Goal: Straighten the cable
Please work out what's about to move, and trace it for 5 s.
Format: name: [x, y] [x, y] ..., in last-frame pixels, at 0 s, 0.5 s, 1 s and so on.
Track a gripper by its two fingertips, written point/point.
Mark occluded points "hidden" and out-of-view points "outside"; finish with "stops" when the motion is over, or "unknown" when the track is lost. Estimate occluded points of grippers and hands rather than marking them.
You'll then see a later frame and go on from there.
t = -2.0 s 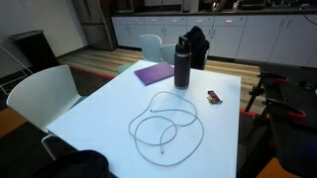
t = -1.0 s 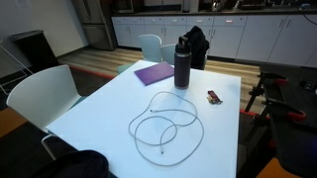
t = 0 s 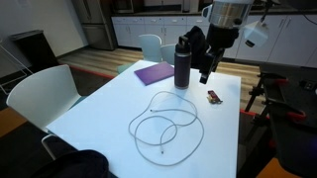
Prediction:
grey cable: [166, 129] [166, 129] [166, 129] [166, 129] [166, 129] [166, 129] [166, 129] [166, 128] [166, 128] [166, 128] [164, 119]
gripper: [211, 71]/[203, 82] [209, 76]/[199, 86] [188, 100]/[171, 104] [170, 106]/[150, 104] [178, 119]/[157, 118] [181, 123]/[160, 123] [177, 126]/[156, 126] [172, 132]/[157, 133] [164, 136]/[161, 137] [160, 121]/[159, 121] [147, 72]/[146, 72]

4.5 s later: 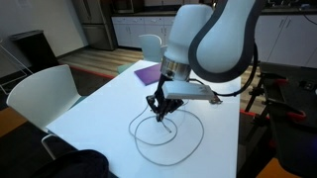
grey cable: [166, 128] [164, 119] [163, 111] [162, 109] [161, 102] [161, 103] [160, 106] [160, 113] stops
gripper: [159, 119]/[158, 119] [146, 69]/[145, 69] [151, 46]/[150, 45] [146, 37]/[145, 36] [142, 19]/[141, 19] [141, 22]/[140, 22] [142, 25]/[134, 19] [146, 27]/[132, 21] [142, 29]/[125, 24] [146, 41]/[125, 39] [168, 56]/[147, 57]

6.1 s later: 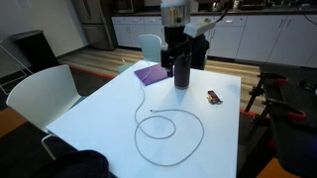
grey cable: [160, 116] [160, 116] [160, 116] [160, 116] [160, 116] [160, 116] [160, 116] [163, 117] [165, 118] [170, 121] [175, 126]
gripper: [182, 68]/[170, 77] [172, 86]/[164, 97] [170, 89]/[161, 100] [166, 96]/[159, 108] [161, 100]/[155, 112] [159, 101]/[153, 113] [155, 104]/[151, 112] [152, 109]/[151, 109] [161, 110]/[161, 111] [175, 113]/[175, 114] [183, 124]/[183, 125]

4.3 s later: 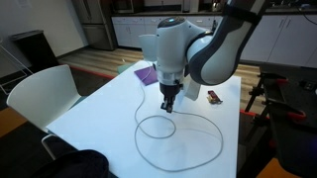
grey cable: [167, 119] [173, 124] [177, 130] [178, 132] [180, 138] [180, 144] [177, 148] [174, 150] [171, 150] stops
gripper: [169, 110]/[169, 111] [181, 119]/[180, 120] [190, 130]/[190, 131] [193, 136]/[193, 137] [200, 157]/[200, 158] outside outside outside outside outside [165, 147]/[168, 170]

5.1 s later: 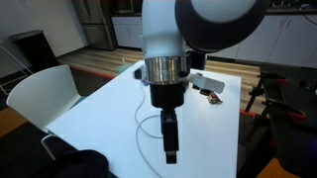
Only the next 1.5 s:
gripper: [168, 138]/[171, 160] [175, 112]/[177, 131] [180, 95]/[181, 112] [181, 82]/[181, 99]

